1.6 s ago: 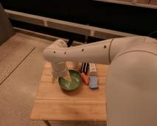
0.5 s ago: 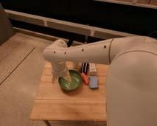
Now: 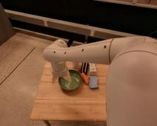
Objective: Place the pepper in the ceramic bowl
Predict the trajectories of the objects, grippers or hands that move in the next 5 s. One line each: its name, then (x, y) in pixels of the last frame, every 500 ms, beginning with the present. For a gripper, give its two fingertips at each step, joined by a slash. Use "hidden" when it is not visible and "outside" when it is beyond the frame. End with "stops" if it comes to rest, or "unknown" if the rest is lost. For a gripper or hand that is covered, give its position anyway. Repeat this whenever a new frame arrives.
robot's right gripper: (55, 83)/(70, 82) (55, 83)/(70, 82) (51, 75)/(65, 71) (58, 65)/(72, 60) (62, 68)/(75, 63) (77, 70)/(91, 67) (80, 68)/(93, 66) (85, 68)/(99, 67) (90, 74)/(103, 73) (88, 75)/(100, 73) (87, 76)/(99, 74)

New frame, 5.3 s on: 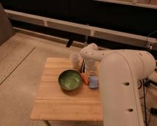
red-orange pepper: (85, 78) (85, 79) (85, 79) (85, 79) (86, 79) (85, 78) (85, 78) (85, 78) (86, 76) (86, 71) hidden
black and white striped object: (84, 66) (85, 67) (85, 67) (84, 67) (84, 67) (81, 67) (79, 66) (77, 66) (76, 66) (76, 65) hidden
robot's right gripper: (86, 77)/(98, 75) (82, 75)/(94, 72) (81, 74)/(92, 71) (83, 73)/(95, 70) (83, 76)/(94, 73) (81, 75)/(92, 73) (80, 76)/(90, 74) (81, 77)/(88, 75) (85, 74)/(86, 74) (85, 70)/(85, 70) (80, 67)/(80, 67)

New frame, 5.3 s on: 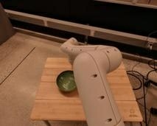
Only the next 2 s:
robot's right gripper: (76, 68)/(77, 68) (71, 68)/(72, 67) (69, 70)/(70, 69) (70, 76)/(72, 75) (67, 77)/(75, 74)

